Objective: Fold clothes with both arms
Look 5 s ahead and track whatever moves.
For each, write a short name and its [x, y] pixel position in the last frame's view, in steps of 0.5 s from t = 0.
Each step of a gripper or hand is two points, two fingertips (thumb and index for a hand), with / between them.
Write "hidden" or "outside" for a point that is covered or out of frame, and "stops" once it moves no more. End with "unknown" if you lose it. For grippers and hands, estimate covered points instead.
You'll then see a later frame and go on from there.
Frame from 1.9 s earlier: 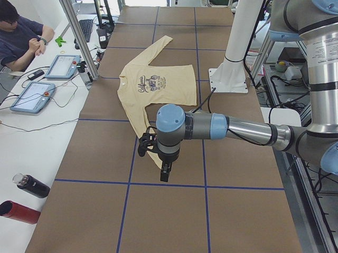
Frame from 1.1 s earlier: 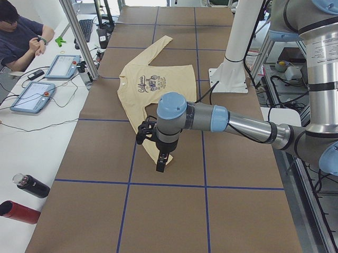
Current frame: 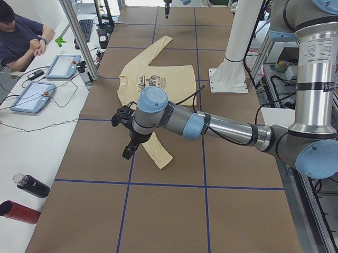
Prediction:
human hand on the right: [36, 52]/[39, 55] [61, 35]/[67, 35] [62, 36]/[68, 37] [62, 39]/[66, 42] [62, 40]/[66, 42] [62, 40]/[67, 42] [62, 40]/[67, 42] [63, 39]/[67, 41] [64, 38]/[68, 40] [70, 31]/[76, 31] [77, 24]/[83, 22]
robot's right gripper: [167, 19]/[166, 15] [162, 31]/[163, 27] [164, 38]/[166, 34] [169, 38]/[170, 35] [169, 40]/[170, 37] stops

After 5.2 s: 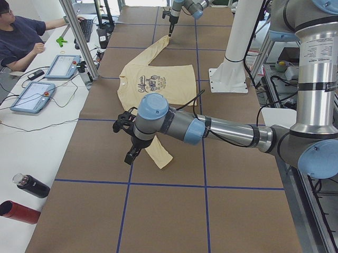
human hand on the right: [79, 21]/[85, 19] [79, 21]/[85, 19] [79, 21]/[84, 20] [73, 26]/[78, 25] [67, 30]/[72, 30] [64, 33]/[68, 34] [63, 36]/[67, 39] [62, 38]/[66, 42] stops
robot's left gripper: [130, 162]/[142, 146] [130, 161]/[142, 145] [130, 161]/[142, 145] [130, 162]/[142, 146] [130, 162]/[142, 146] [131, 162]/[142, 146] [131, 162]/[142, 146] [128, 156]/[141, 141] [137, 152]/[148, 138] [152, 158]/[160, 144] [156, 163]/[162, 148]
robot's right gripper: [169, 36]/[169, 36] [159, 33]/[159, 33] [146, 34]/[146, 34] [135, 47]/[135, 47] [134, 70]/[134, 70] [141, 82]/[141, 82] [140, 85]/[142, 80] [137, 78]/[140, 69] [140, 54]/[142, 47] [149, 31]/[148, 24] [158, 18]/[155, 12]

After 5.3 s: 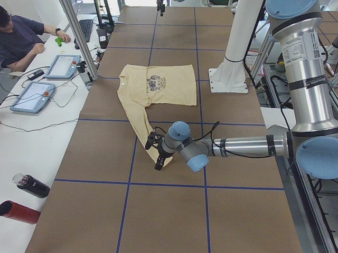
yellow long-sleeve shirt: [152, 96] [152, 96] [152, 96] [152, 96] [152, 96] [152, 96] [152, 96] [152, 94] [153, 92] [153, 88] [154, 86]
robot's left gripper: [156, 167]/[161, 153] [157, 167]/[160, 156] [160, 169]/[162, 159] [160, 169]/[162, 160] [160, 168]/[163, 160] [161, 168]/[162, 161] [162, 162]/[162, 161] [163, 145]/[163, 144] [156, 104]/[156, 103] [145, 71]/[145, 70] [139, 54]/[139, 54]

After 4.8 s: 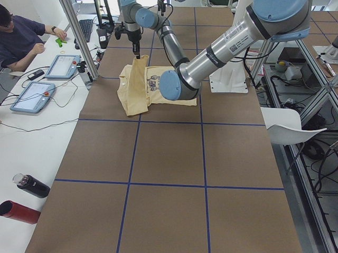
robot's left gripper: [139, 59]/[139, 59] [143, 55]/[143, 55] [145, 58]/[145, 58] [147, 56]/[143, 48] [154, 61]/[153, 52] [164, 79]/[166, 68] [176, 97]/[178, 86] [191, 109]/[191, 98] [193, 107]/[193, 101] stops
robot's right gripper: [162, 16]/[159, 11] [162, 16]/[159, 11] [162, 16]/[159, 11] [161, 17]/[159, 12] [162, 24]/[161, 20] [174, 38]/[174, 34] [188, 50]/[188, 45] [190, 52]/[190, 46] stops

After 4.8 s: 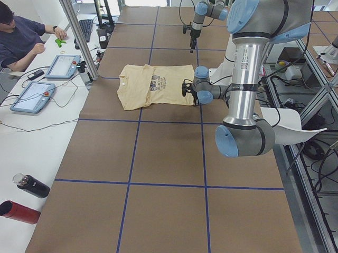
yellow long-sleeve shirt: [155, 86] [155, 86] [155, 86] [155, 86] [155, 86] [155, 86] [155, 86] [155, 86] [155, 86] [158, 85] [167, 83]
robot's left gripper: [195, 106]/[195, 102] [195, 104]/[195, 104] [195, 102]/[195, 102] [195, 102]/[195, 102] [195, 102]/[195, 102] [195, 102]/[195, 102] [195, 102]/[195, 101] [195, 101]/[195, 101] [195, 101]/[195, 101] [197, 98]/[197, 97] [206, 81]/[206, 81]
robot's right gripper: [191, 52]/[191, 47] [191, 53]/[191, 47] [193, 60]/[193, 54] [194, 65]/[194, 60] [192, 65]/[192, 62] [191, 67]/[191, 64] [190, 67]/[190, 64] [190, 67]/[190, 65] [190, 66]/[190, 65] [190, 63]/[190, 62] [198, 49]/[198, 49]

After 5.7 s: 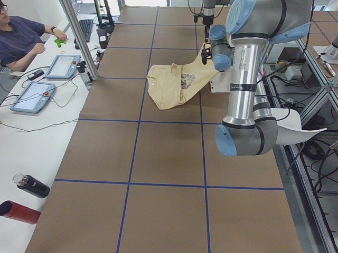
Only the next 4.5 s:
yellow long-sleeve shirt: [179, 81] [175, 84] [172, 86] [170, 86] stops
robot's left gripper: [222, 70]/[222, 70] [203, 80]/[203, 80] [183, 79]/[183, 79] [169, 84]/[169, 84] [161, 95]/[161, 95] [157, 99]/[157, 99] [157, 100]/[159, 93] [171, 101]/[174, 90] [186, 102]/[187, 91] [188, 103]/[189, 94]
robot's right gripper: [206, 42]/[206, 42] [189, 51]/[189, 51] [176, 49]/[176, 49] [166, 52]/[166, 52] [159, 62]/[159, 61] [156, 62]/[156, 62] [153, 61]/[155, 56] [153, 58]/[155, 52] stops

